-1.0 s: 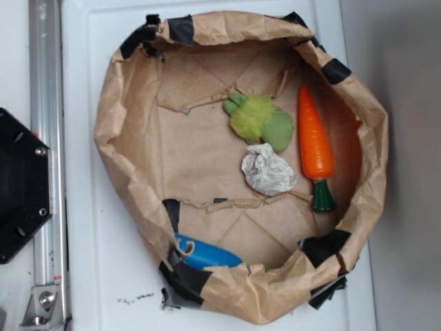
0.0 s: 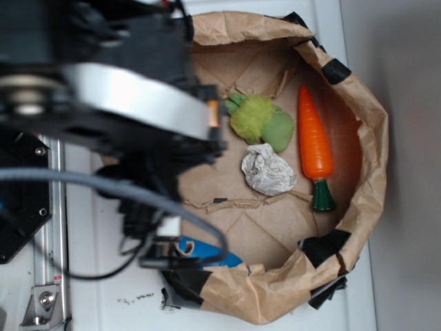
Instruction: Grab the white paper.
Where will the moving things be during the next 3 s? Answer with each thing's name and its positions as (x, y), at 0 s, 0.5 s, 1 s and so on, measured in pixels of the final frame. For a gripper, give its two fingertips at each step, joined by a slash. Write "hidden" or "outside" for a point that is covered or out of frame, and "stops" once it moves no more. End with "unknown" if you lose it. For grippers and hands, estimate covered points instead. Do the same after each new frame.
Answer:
black robot gripper: (174, 97)/(165, 185) (262, 117)/(257, 189) (271, 117)/(270, 188) (288, 118)/(285, 186) (285, 131)/(283, 196) (278, 146)/(277, 193) (275, 153)/(274, 186)

